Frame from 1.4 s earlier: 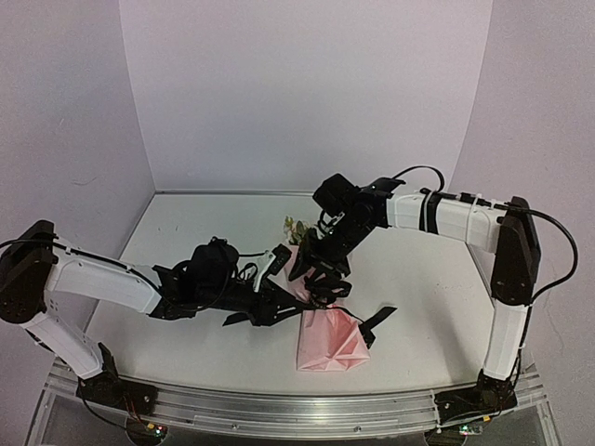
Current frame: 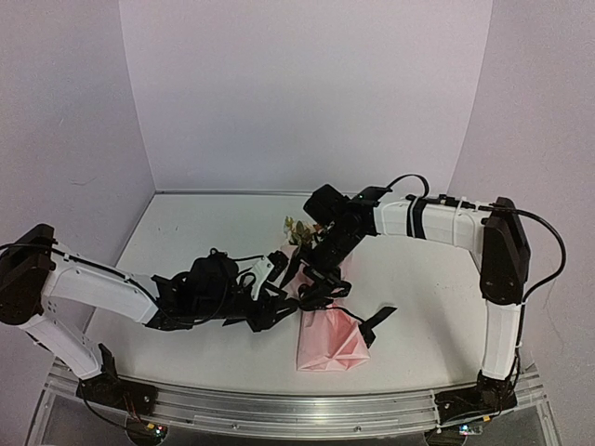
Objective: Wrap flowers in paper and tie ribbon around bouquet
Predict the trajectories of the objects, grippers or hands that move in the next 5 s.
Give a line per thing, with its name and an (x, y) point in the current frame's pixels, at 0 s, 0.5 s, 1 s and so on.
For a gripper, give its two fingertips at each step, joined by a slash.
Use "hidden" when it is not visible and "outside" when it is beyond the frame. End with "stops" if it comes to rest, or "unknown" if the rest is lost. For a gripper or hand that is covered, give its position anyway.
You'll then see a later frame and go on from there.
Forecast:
left gripper: (300, 302)/(298, 308) (300, 299)/(298, 307) (300, 295)/(298, 305) (300, 291)/(298, 301) (307, 276)/(303, 285) (313, 262)/(308, 269) (320, 251)/(313, 257) (329, 265)/(315, 273) (331, 271)/(315, 279) stops
right gripper: (282, 286)/(303, 297) (297, 289)/(320, 298) (313, 291)/(337, 298) (326, 293)/(350, 299) (331, 296)/(349, 302) (336, 299)/(348, 306) (341, 301)/(347, 309) (343, 297)/(350, 305) (347, 301)/(353, 310) (352, 310)/(358, 320) (357, 318)/(363, 330)

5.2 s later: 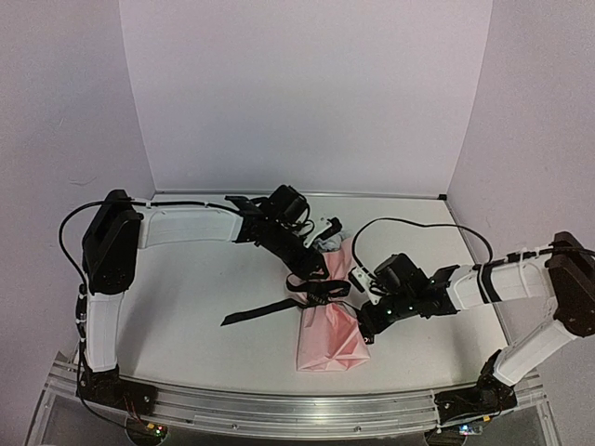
pink paper-wrapped bouquet: (324, 296) (325, 298) (326, 299) (328, 301) (329, 302) (329, 302) (330, 303) (330, 305) stops
left gripper: (328, 275)/(312, 282) (331, 290)/(319, 296) (331, 298)/(321, 303) (326, 296)/(315, 300) (330, 292)/(317, 296) (335, 287)/(321, 293) (341, 282)/(325, 289) (339, 283)/(325, 291) (337, 285)/(323, 292) (336, 278)/(318, 285) (334, 276)/(318, 283)
right gripper: (359, 321)/(365, 334) (362, 313)/(369, 326) (360, 305)/(367, 318) (350, 298)/(359, 311) (350, 298)/(359, 311) (352, 300)/(361, 313) (353, 303)/(362, 315) (354, 304)/(363, 316) (351, 300)/(358, 311) (336, 290)/(345, 297) (331, 284)/(340, 293)

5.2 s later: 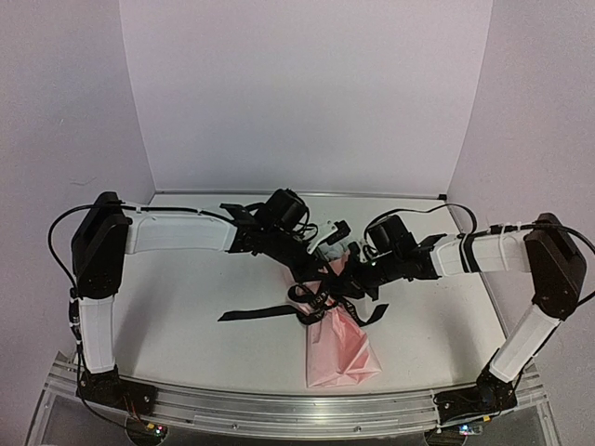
left gripper: (333, 275)/(318, 282) (332, 277)/(316, 288) (331, 280)/(316, 293) (332, 284)/(320, 295) (333, 288)/(323, 297) (329, 278)/(320, 285) (319, 256)/(311, 263) (303, 273)/(293, 278) (314, 280)/(303, 286) (321, 282)/(310, 289) (316, 282)/(304, 288)
right gripper: (331, 284)/(340, 293) (330, 284)/(340, 293) (330, 284)/(339, 293) (329, 283)/(337, 292) (329, 281)/(335, 292) (327, 281)/(334, 291) (326, 281)/(333, 291) (325, 281)/(333, 291) (323, 279)/(330, 289) (320, 277)/(327, 286) (316, 281)/(323, 291)

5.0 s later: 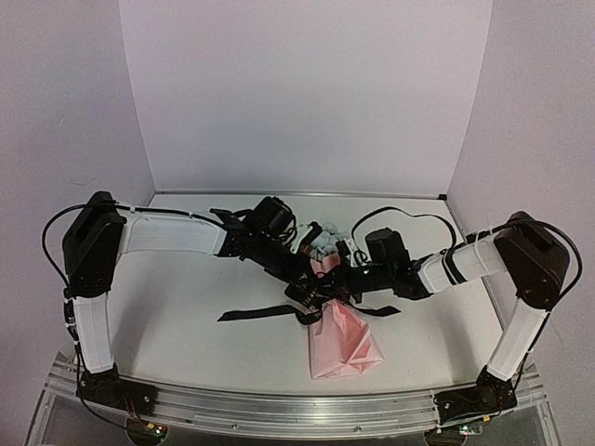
left gripper: (315, 282)/(303, 288) (318, 281)/(307, 285) (321, 280)/(310, 285) (325, 279)/(314, 284) (323, 278)/(312, 283) (320, 277)/(310, 282) (317, 277)/(308, 282) (318, 273)/(307, 278) (320, 272)/(308, 277) (322, 275)/(311, 281) (322, 278)/(312, 286)

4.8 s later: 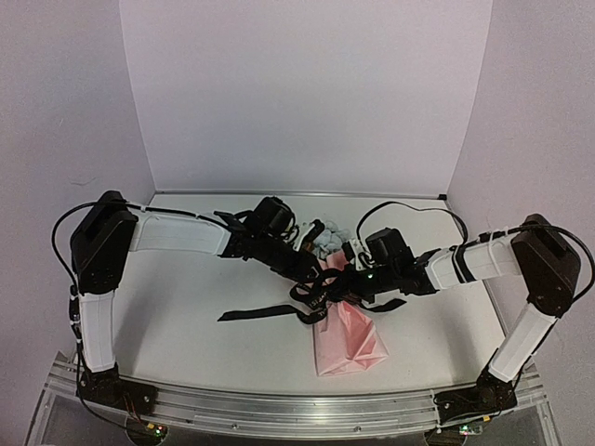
left gripper: (323, 277)/(312, 284) (322, 280)/(312, 289) (322, 284)/(312, 293) (322, 288)/(313, 296) (323, 291)/(313, 299) (324, 294)/(314, 301) (324, 294)/(315, 301) (325, 294)/(316, 300) (325, 294)/(317, 300) (325, 294)/(317, 301) (325, 286)/(318, 292)

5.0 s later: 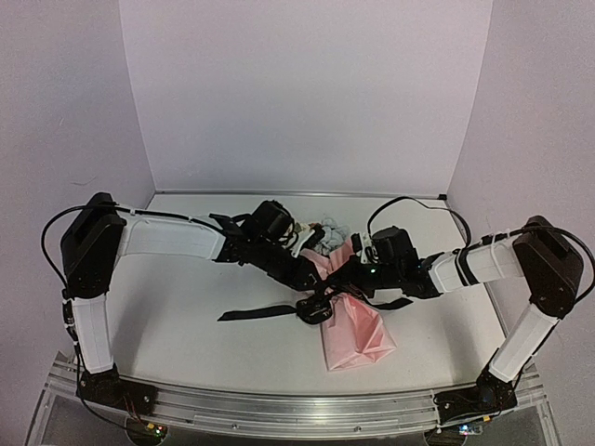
left gripper: (324, 285)/(318, 291) (322, 284)/(316, 288) (322, 284)/(316, 287) (324, 287)/(318, 290) (321, 286)/(316, 289) (318, 279)/(314, 283) (318, 278)/(314, 282) (316, 281)/(313, 285) (324, 298)/(320, 301) (332, 294)/(325, 297) (340, 287)/(330, 291)
right gripper: (324, 282)/(330, 287) (324, 282)/(329, 287) (324, 283)/(330, 289) (326, 287)/(332, 293) (328, 285)/(334, 291) (343, 287)/(348, 292) (367, 317)/(380, 323) (366, 343)/(378, 346) (352, 348)/(364, 352) (359, 342)/(371, 349) (368, 334)/(383, 345)

